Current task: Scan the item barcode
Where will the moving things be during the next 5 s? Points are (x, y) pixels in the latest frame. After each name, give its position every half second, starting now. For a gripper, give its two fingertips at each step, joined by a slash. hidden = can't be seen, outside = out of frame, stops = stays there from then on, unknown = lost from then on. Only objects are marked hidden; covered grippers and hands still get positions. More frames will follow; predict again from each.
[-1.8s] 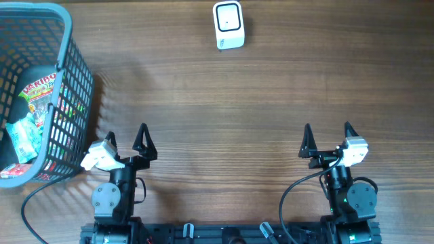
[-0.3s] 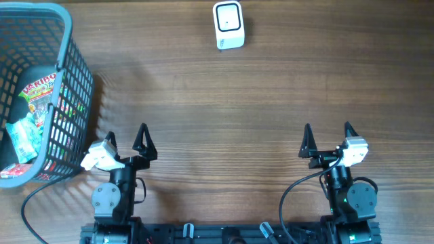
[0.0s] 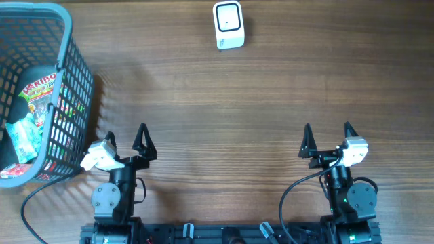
left gripper: (111, 131)/(143, 123) (111, 142)/(148, 135) (122, 72)/(140, 81) (59, 79)/(74, 91) (13, 86)/(27, 101) (32, 92)/(46, 110) (30, 103)/(44, 121) (28, 114)/(42, 131) (24, 126)/(38, 139) (31, 126)/(38, 145) (40, 128)/(41, 151)

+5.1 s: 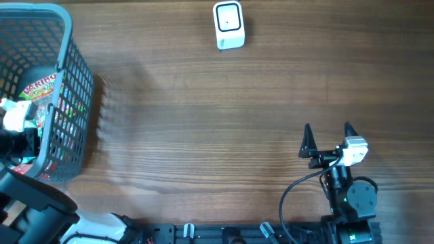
instant noodle cup: (57, 141) (57, 141) (54, 141) hidden (22, 42) (98, 49) (201, 66) (247, 93) (258, 123) stops
left gripper: (41, 130)/(41, 152) (49, 130)/(49, 153) (52, 130)/(52, 153) outside (33, 42)/(34, 68) (103, 48)/(105, 70) (203, 62)/(201, 81) (250, 85)/(248, 104) (261, 115)/(273, 130) (255, 111)/(269, 122) (252, 109)/(266, 119)

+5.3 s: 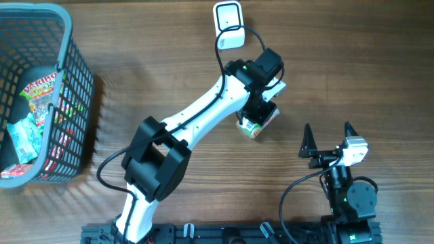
instant noodle cup: (258, 121) (257, 116) (254, 109) (253, 107) (252, 107) (252, 107) (263, 121) stops
left gripper: (253, 111)/(265, 123) (247, 100)/(259, 113) (240, 83)/(251, 96) (240, 82)/(251, 96) (239, 84)/(248, 94) (236, 87)/(243, 91) (250, 110)/(257, 112) (248, 121)/(255, 123) (242, 126)/(249, 129) (220, 96)/(229, 96) (162, 72)/(171, 72)

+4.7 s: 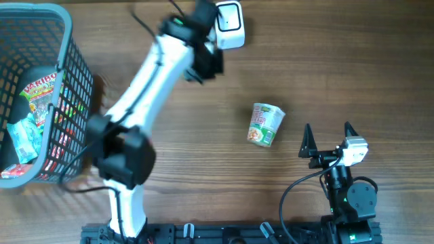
left gripper: (207, 75)/(217, 73) (132, 71)/(141, 71) (57, 67)/(64, 68) (27, 69)/(34, 70) (32, 75)/(40, 79) (24, 66)/(31, 71) (28, 65)/(37, 71) (33, 64)/(43, 71) (22, 80)/(30, 87) (41, 87)/(36, 100) (36, 90)/(31, 99)

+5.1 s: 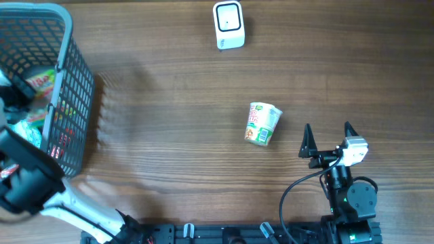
green Haribo candy bag: (47, 98) (8, 47) (144, 87) (196, 99) (213, 105) (198, 106) (198, 116) (198, 120) (202, 122) (208, 127) (221, 127)
left gripper: (33, 90)/(30, 98) (22, 69)/(20, 79) (157, 77)/(156, 87) (189, 80)/(191, 92) (207, 87)/(208, 99) (192, 89)/(193, 101) (216, 93)/(224, 98) (208, 108)/(218, 108) (197, 122)/(206, 121) (199, 129)/(206, 128) (212, 125)/(213, 130)

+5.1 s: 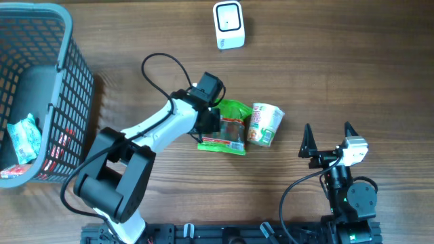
teal packet: (24, 138) (24, 138) (24, 138) (24, 138) (24, 138) (20, 127) (22, 83) (117, 105) (162, 143) stops
left gripper: (216, 123)/(216, 130) (201, 117)/(206, 118) outside outside (35, 118)/(28, 135) (29, 116)/(22, 130) (26, 73)/(25, 89) (132, 99)/(138, 109) (171, 133)/(182, 131) (166, 130)/(175, 135) (162, 122)/(168, 137)

